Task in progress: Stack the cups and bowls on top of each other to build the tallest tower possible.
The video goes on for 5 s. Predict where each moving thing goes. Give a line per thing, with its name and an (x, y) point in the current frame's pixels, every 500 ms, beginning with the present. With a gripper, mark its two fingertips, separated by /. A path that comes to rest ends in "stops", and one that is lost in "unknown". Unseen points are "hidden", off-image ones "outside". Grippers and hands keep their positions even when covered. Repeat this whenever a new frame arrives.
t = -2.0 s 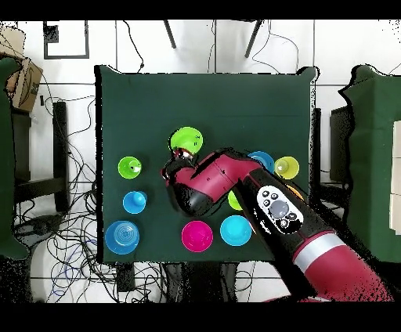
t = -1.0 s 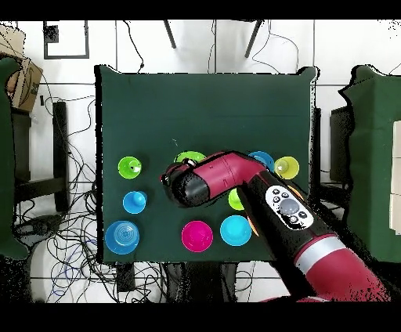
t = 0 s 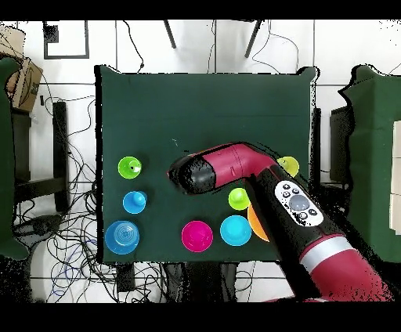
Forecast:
green bowl: (198, 168) (211, 174) (212, 168) (204, 111) (200, 97) (201, 106) (203, 114) (214, 110) (227, 100) (239, 108) (236, 118)
gripper: (187, 168)/(187, 168) (197, 177)/(197, 177) (197, 162)/(197, 162) (188, 109)/(188, 109) (185, 99)/(185, 99) (184, 113)/(184, 113) (190, 120)/(190, 120) (202, 115)/(202, 115) (211, 104)/(211, 104) (226, 112)/(226, 112) (215, 122)/(215, 122)

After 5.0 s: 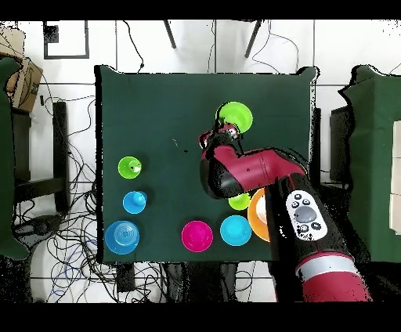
green bowl: (236, 118) (220, 125) (207, 127) (203, 128) (205, 129) (207, 132) (207, 138) (206, 139) (209, 140) (208, 149) (210, 151)
gripper: (213, 123)/(213, 123) (200, 126)/(200, 126) (188, 129)/(188, 129) (188, 130)/(188, 130) (191, 131)/(191, 131) (192, 134)/(192, 134) (192, 141)/(192, 141) (191, 142)/(191, 142) (195, 143)/(195, 143) (190, 145)/(201, 140) (190, 145)/(201, 140)

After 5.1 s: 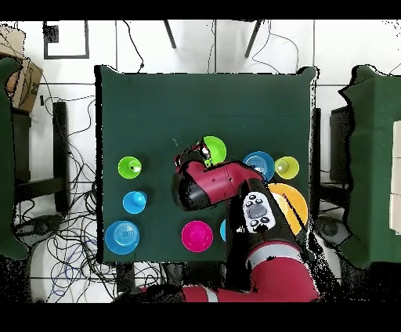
gripper: (190, 145)/(201, 140) (194, 144)/(204, 139) (211, 145)/(223, 141) (210, 146)/(221, 141) (188, 139)/(199, 133) (183, 135)/(194, 129) (184, 138)/(195, 132) (194, 169)/(205, 164) (198, 193)/(209, 188) (187, 188)/(198, 183) (177, 181)/(187, 175)

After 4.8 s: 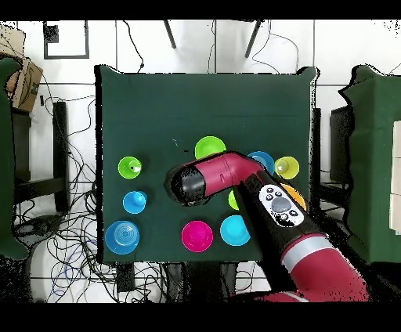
gripper: (181, 184)/(191, 178) (168, 178)/(179, 171) (151, 179)/(162, 172) (136, 183)/(147, 175) (134, 185)/(144, 177) (140, 178)/(150, 170) (145, 175)/(155, 168) (141, 175)/(152, 168) (138, 173)/(149, 167) (140, 169)/(151, 164) (138, 168)/(149, 162)

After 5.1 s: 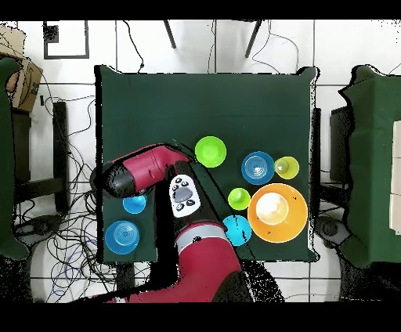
green cup: hidden hidden hidden hidden (130, 167) (131, 167) (137, 165) (138, 164) (142, 162) (158, 154) (168, 152)
gripper: (138, 167)/(149, 162) (137, 165)/(147, 160) (137, 162)/(148, 157) (136, 161)/(146, 156) (137, 163)/(148, 158) (142, 164)/(152, 159) (148, 159)/(149, 159) (150, 158)/(150, 158) (153, 156)/(153, 156) (172, 146)/(172, 146) (183, 149)/(183, 149)

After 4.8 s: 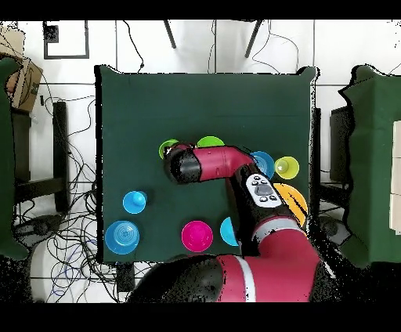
green cup: (170, 151) (164, 153) (157, 156) (160, 157) (168, 155) (168, 153) (169, 156) (176, 161) (186, 164) (195, 163) (205, 161)
gripper: (182, 146)/(182, 146) (176, 149)/(176, 149) (167, 150)/(167, 150) (169, 153)/(169, 153) (179, 149)/(179, 149) (179, 147)/(179, 147) (177, 150)/(177, 150) (187, 156)/(187, 156) (197, 158)/(197, 158) (204, 155)/(204, 155) (213, 152)/(213, 152)

